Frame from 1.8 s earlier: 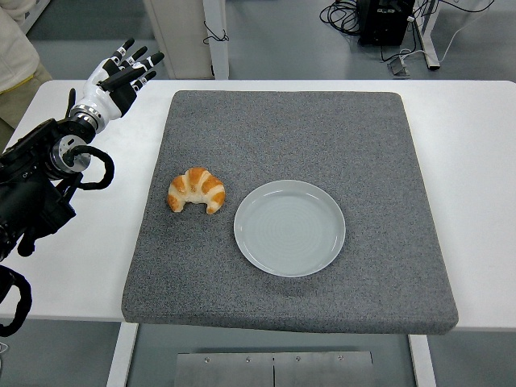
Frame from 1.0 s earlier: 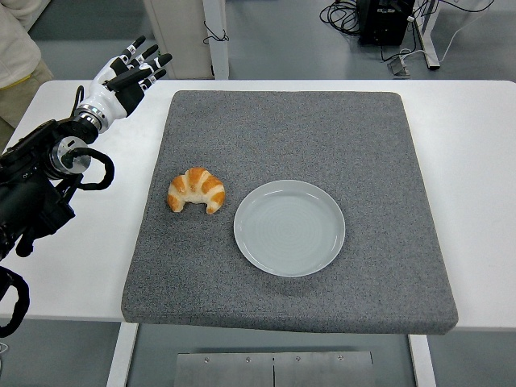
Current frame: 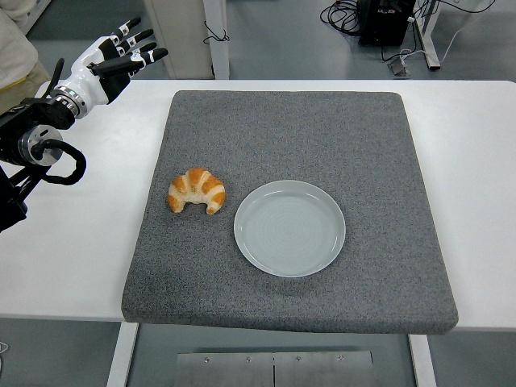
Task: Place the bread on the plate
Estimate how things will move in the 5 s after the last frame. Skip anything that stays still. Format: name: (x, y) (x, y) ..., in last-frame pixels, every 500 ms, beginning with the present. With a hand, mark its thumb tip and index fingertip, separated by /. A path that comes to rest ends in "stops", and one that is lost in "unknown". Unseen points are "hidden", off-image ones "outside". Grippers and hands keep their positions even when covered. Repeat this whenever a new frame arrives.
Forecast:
golden croissant: (196, 189) (196, 189) (196, 189) (196, 189) (196, 189) (196, 189) (196, 189) (197, 188) (199, 188) (200, 186) (197, 178)
black and white robot hand: (166, 52)/(139, 19) (169, 77)/(149, 17) (172, 122)/(166, 48) (170, 155)/(175, 80) (178, 185)/(192, 111) (190, 204)/(209, 133) (192, 209)/(212, 141) (196, 207)/(214, 140) (202, 206)/(217, 139) (208, 202)/(222, 159) (206, 192)/(220, 165)

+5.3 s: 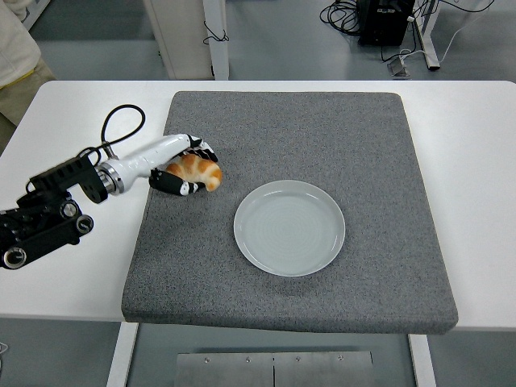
golden croissant: (194, 173) (166, 118) (148, 58) (183, 36) (258, 63) (322, 137) (324, 186) (314, 214) (303, 226) (292, 222) (280, 216)
black and white robot hand: (203, 185)/(217, 160) (177, 132)/(192, 105) (160, 75)/(176, 45) (193, 58)/(216, 26) (265, 84)/(293, 56) (325, 156)/(358, 137) (325, 201)/(356, 185) (314, 226)/(343, 212) (302, 238)/(330, 224) (292, 236)/(319, 220) (277, 231)/(330, 183)
human hand: outside outside outside outside outside outside (10, 122)/(3, 130) outside (19, 115)/(10, 123) (22, 92)/(16, 104) (10, 106)/(5, 116)

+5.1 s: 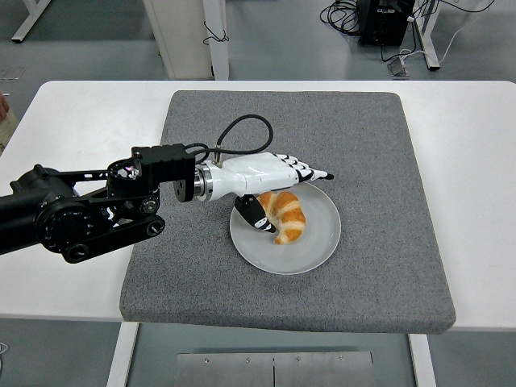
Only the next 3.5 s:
black and white robot hand: (275, 231)/(332, 177) (283, 170)/(339, 100) (293, 124)/(336, 35) (287, 51)/(310, 7) (253, 10)/(250, 0) (212, 0)/(180, 0) (182, 9)/(156, 0) (176, 29)/(150, 9)
human hand: (8, 109)/(3, 118) (18, 97)/(13, 108) (45, 73)/(42, 85) outside outside outside outside (93, 62)/(87, 76)

